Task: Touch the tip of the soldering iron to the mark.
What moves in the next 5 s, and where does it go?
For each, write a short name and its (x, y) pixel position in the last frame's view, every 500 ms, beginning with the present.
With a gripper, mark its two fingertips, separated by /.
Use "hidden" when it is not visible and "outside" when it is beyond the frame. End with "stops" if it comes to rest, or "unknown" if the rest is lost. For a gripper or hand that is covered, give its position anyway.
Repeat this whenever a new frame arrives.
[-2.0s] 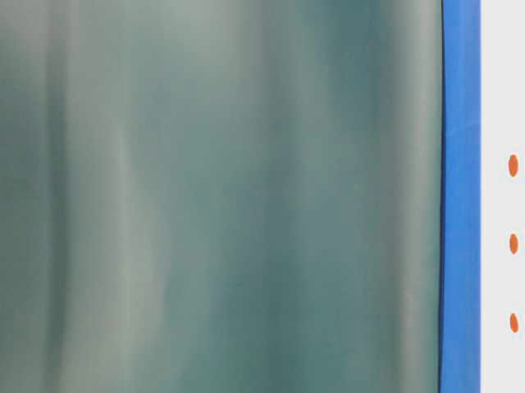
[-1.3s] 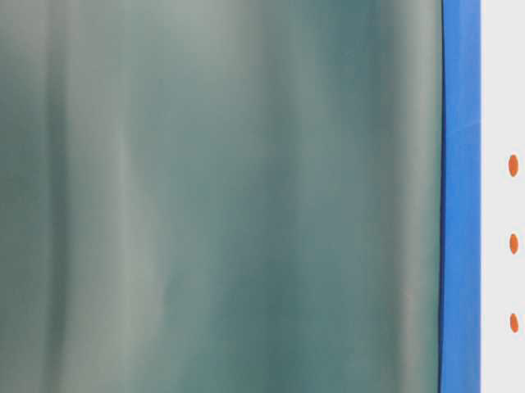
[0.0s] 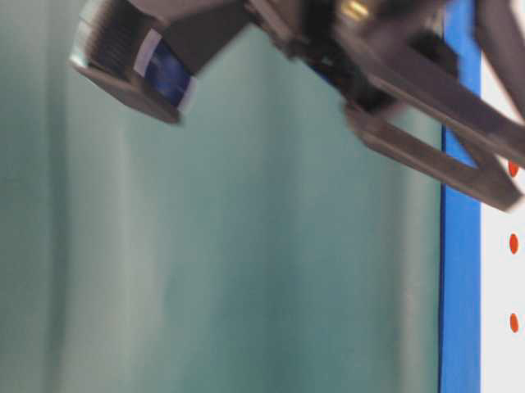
red soldering iron: hidden hidden hidden hidden hidden (359, 206) (366, 206) (357, 196) (347, 188) (357, 179) (379, 164)
black robot gripper: (523, 174)/(518, 201) outside outside outside outside (397, 142)/(389, 162) (394, 155)/(385, 168) (377, 160)/(370, 168) (365, 158)/(358, 166) (374, 147)/(367, 156) (393, 130)/(387, 139)

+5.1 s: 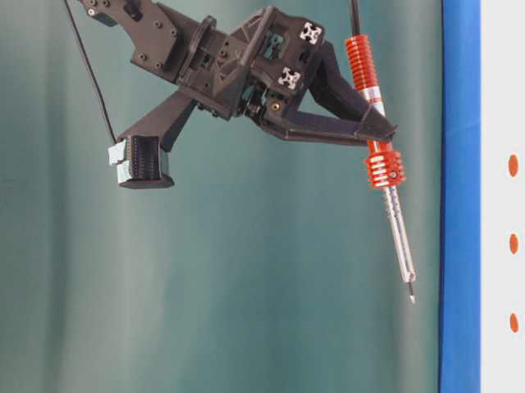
red soldering iron: (382, 162) (382, 162) (387, 163) (435, 176) (470, 185) (478, 186) (478, 186) (478, 186) (451, 189) (380, 197) (347, 181)
black robot gripper: (396, 128)/(390, 137) (396, 128)/(390, 137) (400, 128)/(395, 138) (447, 143)/(442, 154) (482, 151)/(477, 163) (491, 151)/(486, 163) (491, 151)/(486, 163) (491, 151)/(486, 163) (465, 156)/(460, 166) (394, 165)/(389, 174) (360, 149)/(356, 159)

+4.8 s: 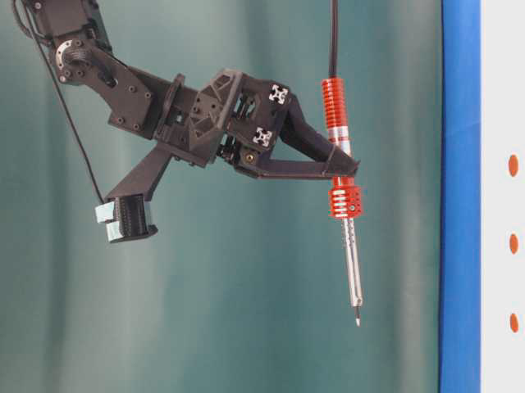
red soldering iron: (345, 195) (353, 156) (358, 110) (360, 92) (360, 92) (389, 96) (443, 106) (466, 109) (473, 111) stops
black robot gripper: (358, 162)/(354, 173) (364, 124)/(360, 133) (369, 75)/(365, 86) (372, 56)/(367, 66) (372, 56)/(367, 66) (398, 60)/(395, 70) (453, 70)/(449, 81) (476, 72)/(473, 84) (485, 71)/(482, 84) stops

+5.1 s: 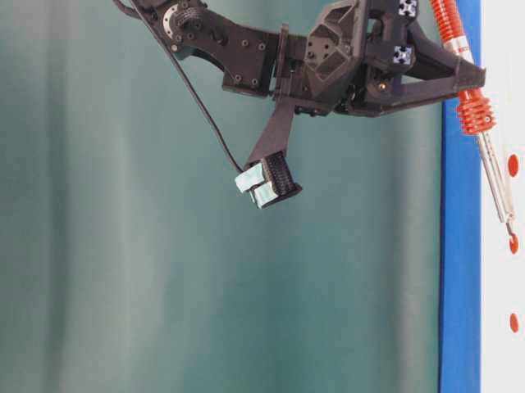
red soldering iron: (473, 111) (460, 106) (349, 118) (335, 105) (336, 61) (335, 36) (341, 35) (384, 35) (445, 37) (470, 38) (475, 38)
black robot gripper: (485, 71)/(482, 84) (471, 67)/(467, 80) (361, 81)/(357, 92) (346, 68)/(342, 79) (346, 24)/(343, 33) (345, 0)/(342, 7) (351, 0)/(348, 5) (391, 0)/(389, 5) (452, 0)/(450, 7) (478, 0)/(476, 8) (484, 0)/(481, 7)

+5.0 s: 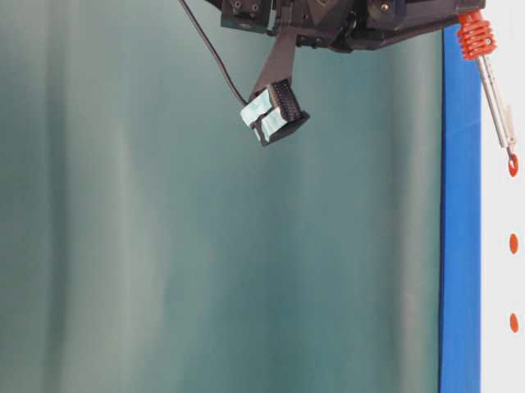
red soldering iron: (476, 38) (458, 39) (441, 40) (411, 42) (345, 45) (351, 36) (380, 19) (414, 111) (448, 203) (474, 274) hidden
black robot gripper: (485, 0)/(482, 7) (468, 0)/(465, 9) (452, 0)/(448, 10) (423, 1)/(418, 12) (359, 5)/(355, 16) (361, 4)/(357, 16) outside outside outside (514, 213)/(507, 229) outside

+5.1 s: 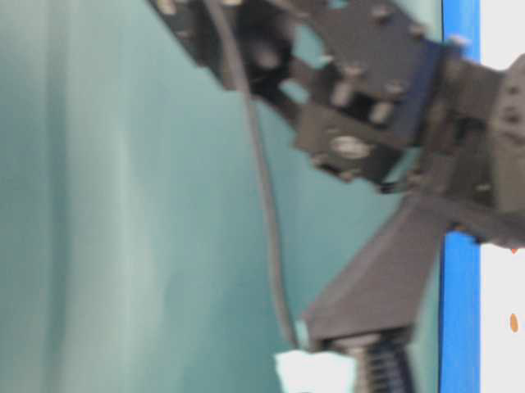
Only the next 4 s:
black robot gripper: outside outside outside outside (465, 218)/(454, 233) (362, 121)/(352, 136) (262, 28)/(254, 43) outside outside

